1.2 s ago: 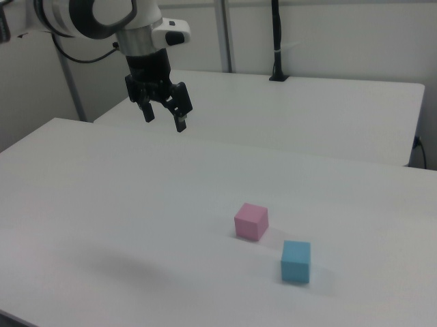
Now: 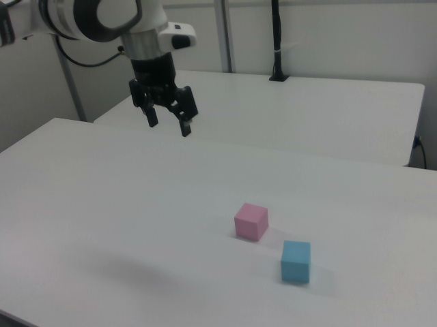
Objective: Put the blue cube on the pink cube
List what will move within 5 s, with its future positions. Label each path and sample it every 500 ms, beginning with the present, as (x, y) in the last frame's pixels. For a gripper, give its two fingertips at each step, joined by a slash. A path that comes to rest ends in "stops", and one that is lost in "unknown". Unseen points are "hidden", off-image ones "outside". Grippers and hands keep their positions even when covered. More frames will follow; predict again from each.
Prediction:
blue cube: (296, 262) (296, 262) (296, 262) (294, 258) (287, 247) (281, 235) (270, 222) (256, 207) (247, 198) stops
gripper: (186, 134)/(157, 125) (233, 167)/(191, 165) (294, 225)/(252, 224) (308, 250)/(268, 246) (313, 261)/(278, 257) (304, 251)/(279, 248) (272, 204)/(253, 202) (257, 195)/(238, 192) (259, 200)/(240, 198) (265, 204)/(235, 200) (248, 168)/(219, 159)

